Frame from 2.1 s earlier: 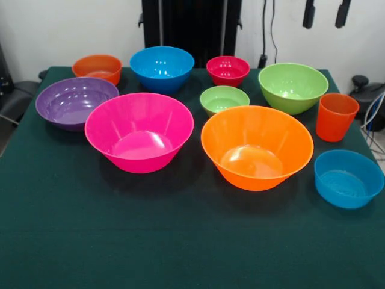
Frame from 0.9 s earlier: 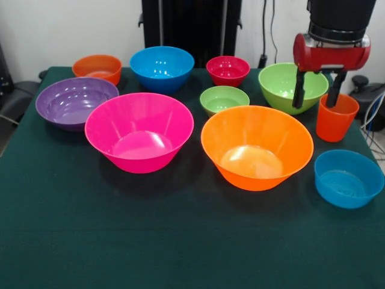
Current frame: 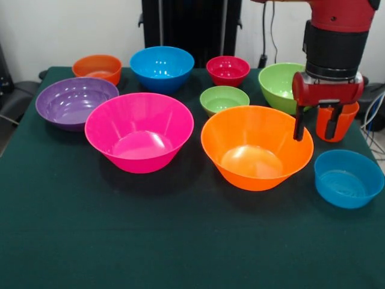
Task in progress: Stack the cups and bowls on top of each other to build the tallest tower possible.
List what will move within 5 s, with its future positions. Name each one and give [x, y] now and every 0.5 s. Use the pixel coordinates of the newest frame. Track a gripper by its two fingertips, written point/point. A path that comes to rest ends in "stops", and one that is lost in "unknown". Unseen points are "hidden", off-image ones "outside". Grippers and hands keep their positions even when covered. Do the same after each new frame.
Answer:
gripper: [326, 138]/[303, 139] [318, 145]/[297, 146] [312, 143]/[291, 143] [312, 139]/[291, 139] [313, 136]/[291, 137] [302, 135]/[301, 135] [300, 134]/[300, 134] [311, 134]/[289, 134] [313, 132]/[292, 132] [321, 129]/[301, 130] [319, 131]/[299, 131]

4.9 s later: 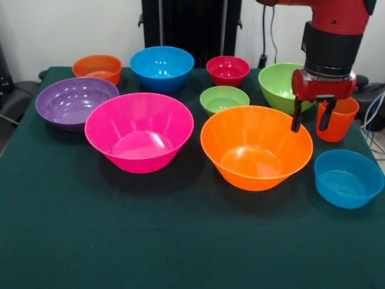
gripper: [320, 130]/[300, 130] [314, 138]/[294, 138] [302, 139]/[298, 139] [302, 139]/[299, 139] [310, 138]/[291, 139] [311, 138]/[291, 139] [311, 138]/[292, 139] [314, 137]/[295, 138] [318, 135]/[299, 136] [314, 135]/[303, 136] [309, 135]/[309, 135]

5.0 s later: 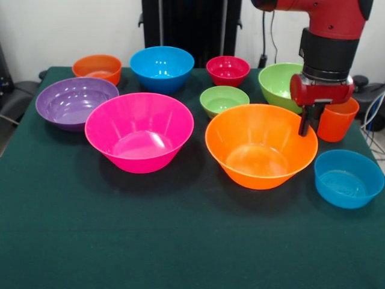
large orange bowl: [262, 146] [262, 146] [262, 146] [262, 144] [265, 140] [266, 143] [269, 152] [281, 150] [297, 147] [325, 170] [340, 205]
gripper: [309, 135]/[309, 135] [310, 134]/[310, 134] [310, 134]/[310, 134] [311, 128]/[310, 128] [317, 120]/[317, 120] [318, 123]/[318, 123] [320, 130]/[320, 130] [333, 127]/[333, 127] [354, 121]/[354, 121] outside outside

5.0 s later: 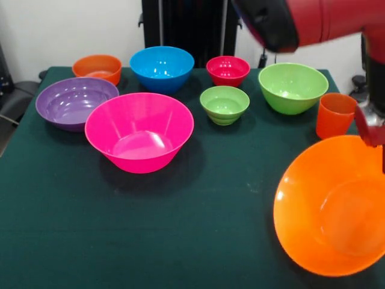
large orange bowl: [340, 205] [340, 213] [337, 216] [332, 220] [321, 224] [295, 232] [277, 224] [270, 209] [271, 202] [276, 200] [277, 204]
gripper: outside outside outside outside [379, 199]/[379, 199] [335, 203]/[335, 203] [307, 185]/[307, 185] [296, 159]/[296, 159] [299, 154]/[299, 154] [311, 154]/[311, 154] [316, 164]/[316, 164]

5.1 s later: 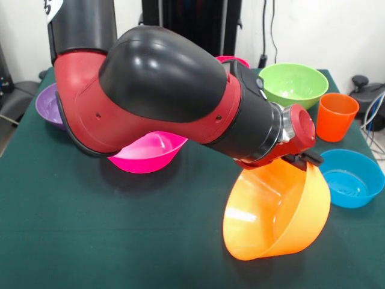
large orange bowl: [277, 205] [276, 207] [273, 205] [270, 200] [266, 195] [263, 194] [262, 193] [261, 191] [263, 193] [268, 198] [269, 200]
gripper: [316, 166]/[316, 166] [311, 174]/[311, 174] [301, 171]/[301, 171] [294, 156]/[294, 156] [285, 149]/[285, 149] [278, 147]/[278, 147] [278, 146]/[278, 146] [278, 145]/[278, 145] [288, 154]/[288, 154] [295, 165]/[295, 165] [287, 172]/[287, 172]

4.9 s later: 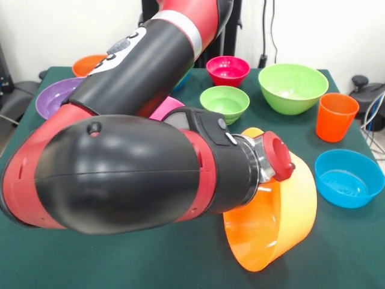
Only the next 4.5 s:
large orange bowl: [269, 199] [268, 201] [265, 202] [256, 201] [248, 199] [238, 199] [232, 199] stops
gripper: [291, 170]/[291, 170] [281, 175]/[281, 175] [269, 179]/[269, 179] [254, 177]/[254, 177] [244, 172]/[244, 172] [226, 168]/[226, 168] [214, 168]/[214, 168] stops

